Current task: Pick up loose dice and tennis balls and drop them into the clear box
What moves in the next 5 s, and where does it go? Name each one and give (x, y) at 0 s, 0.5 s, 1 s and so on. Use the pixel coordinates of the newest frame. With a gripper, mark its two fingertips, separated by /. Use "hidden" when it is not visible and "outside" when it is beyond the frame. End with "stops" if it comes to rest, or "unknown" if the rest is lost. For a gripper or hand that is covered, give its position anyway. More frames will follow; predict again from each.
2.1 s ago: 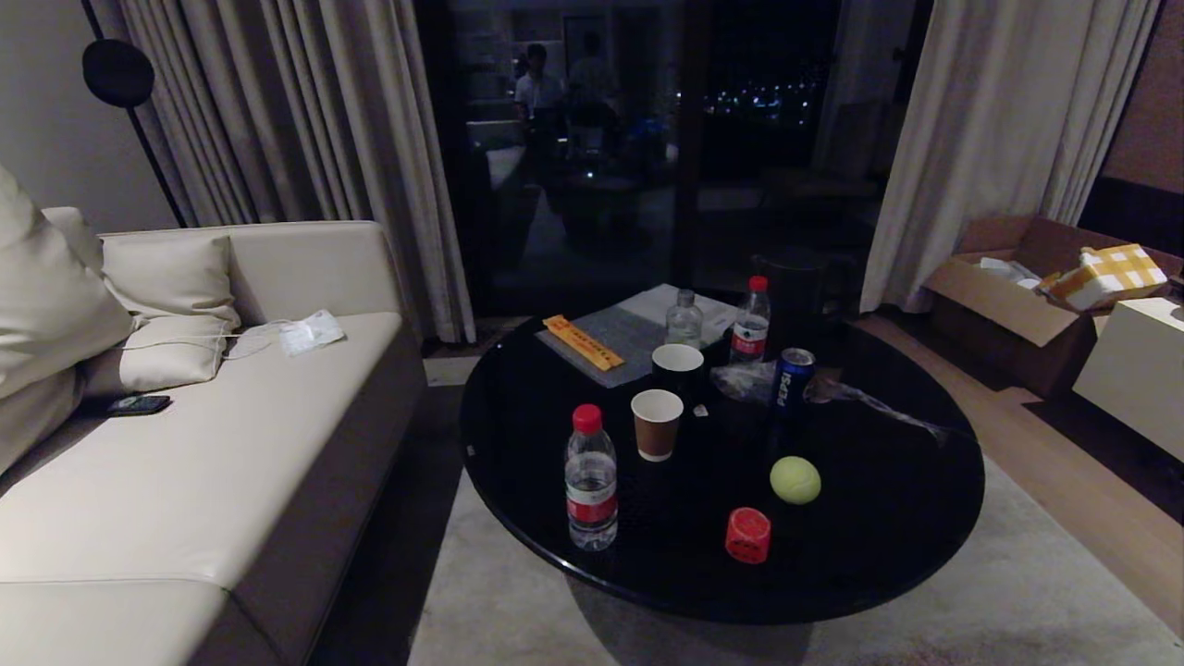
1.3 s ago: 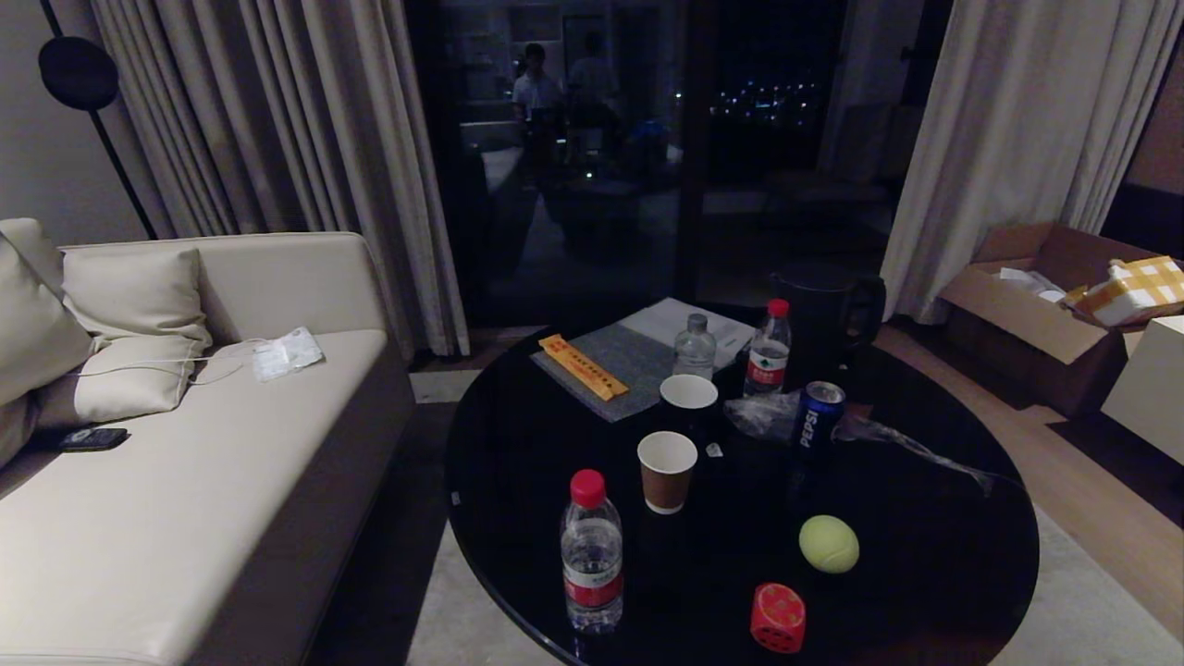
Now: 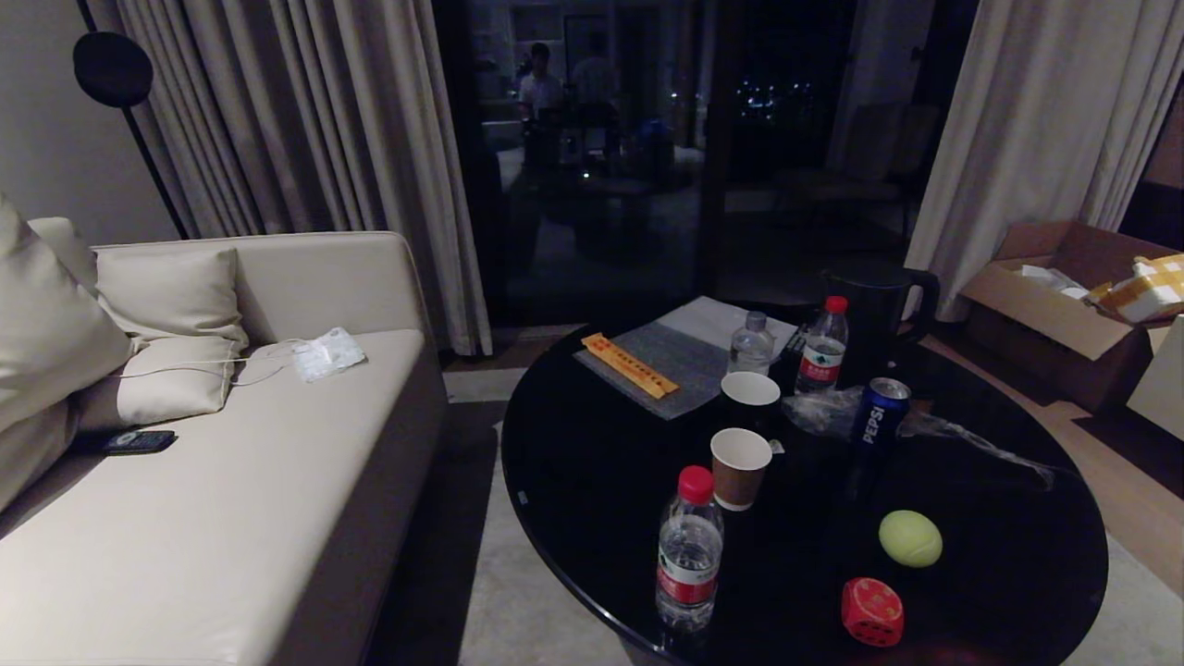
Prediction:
red die: (871, 612) (871, 611) (886, 609) (905, 610) (899, 585) (892, 558) (886, 537) stops
robot's right gripper: outside outside outside outside outside outside outside outside outside (1103, 627)/(1104, 626) (1014, 568)/(1022, 567)

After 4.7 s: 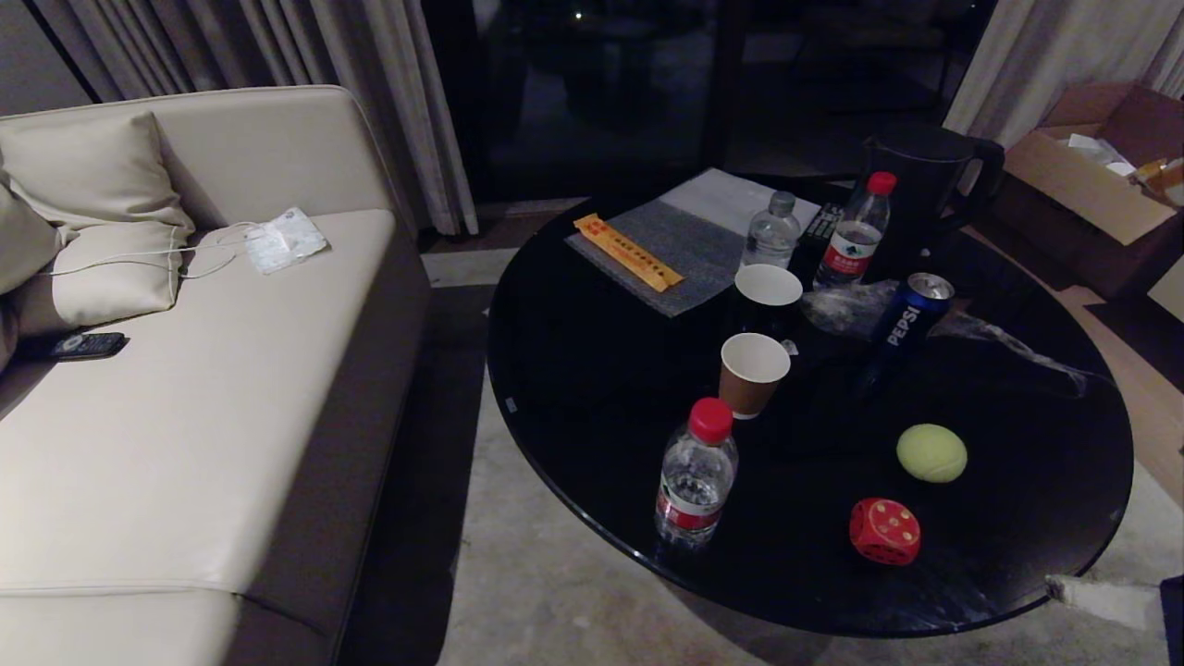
red die: (884, 531) (884, 531) (884, 531) (884, 531) (884, 531) (884, 531) (884, 531) (884, 531) (897, 538) (905, 521) (911, 506)
robot's right gripper: (1056, 591)/(1058, 590) (967, 556)/(999, 551) (901, 506)/(955, 482) (871, 532)/(928, 497) (860, 553)/(912, 506) (858, 563)/(907, 510) (856, 560)/(904, 507) (858, 552)/(898, 508) (868, 540)/(891, 515) (877, 524)/(904, 503) (886, 492)/(922, 480)

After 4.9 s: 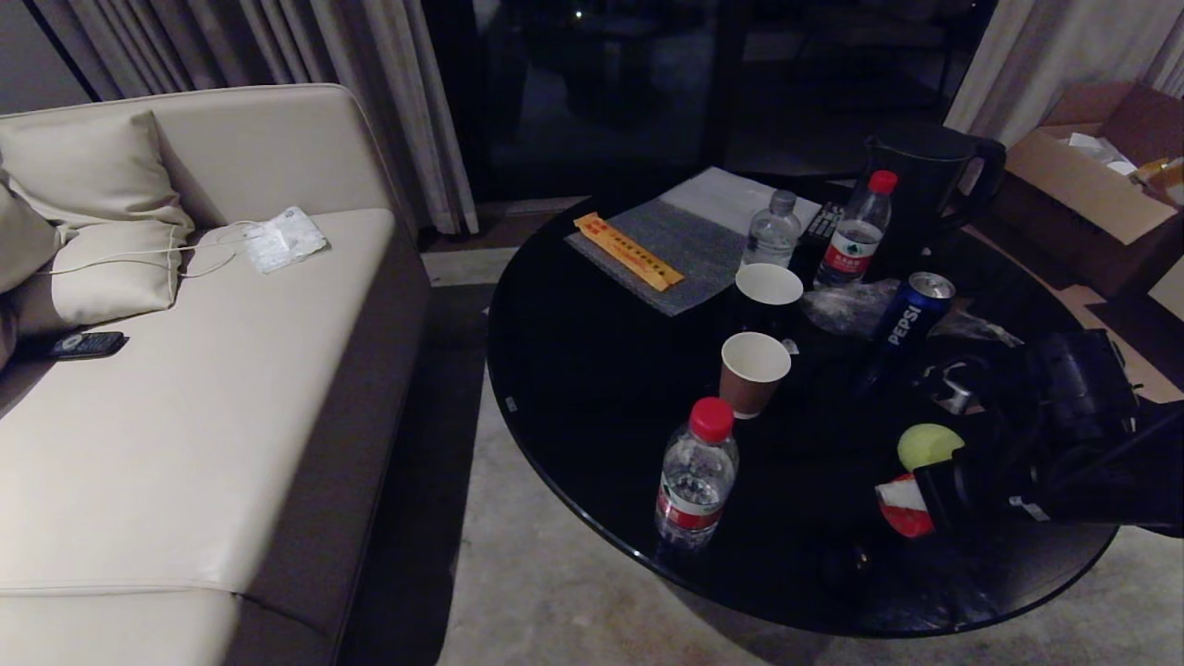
robot's right gripper: (885, 498)/(921, 486) (872, 490)/(911, 479) (859, 501)/(921, 483) (855, 506)/(925, 484) (869, 511)/(906, 495) (888, 506)/(926, 491) (988, 530)/(1038, 521) outside outside outside outside

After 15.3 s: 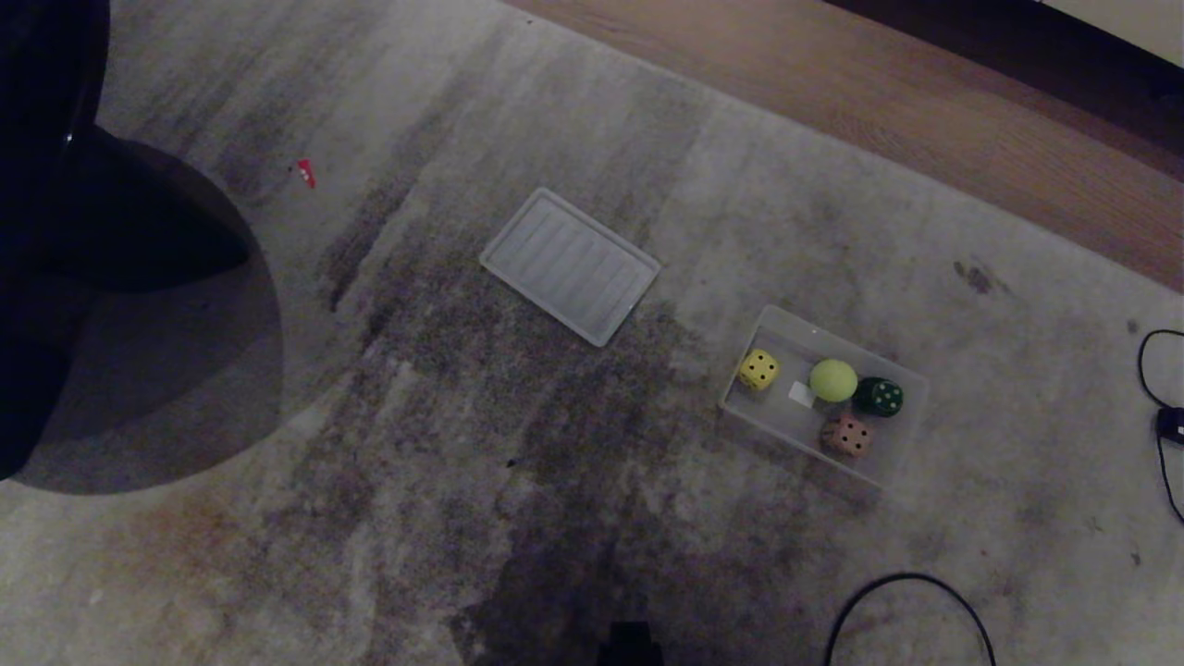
red die: hidden hidden hidden hidden hidden hidden (1001, 405) (927, 383) (842, 357) (847, 335) (847, 335)
robot's right gripper: outside outside outside outside outside (1182, 574)/outside (984, 406)/(1024, 429) (866, 358)/(897, 377) (840, 375)/(884, 399) (852, 400)/(912, 425) (970, 476)/(982, 478)

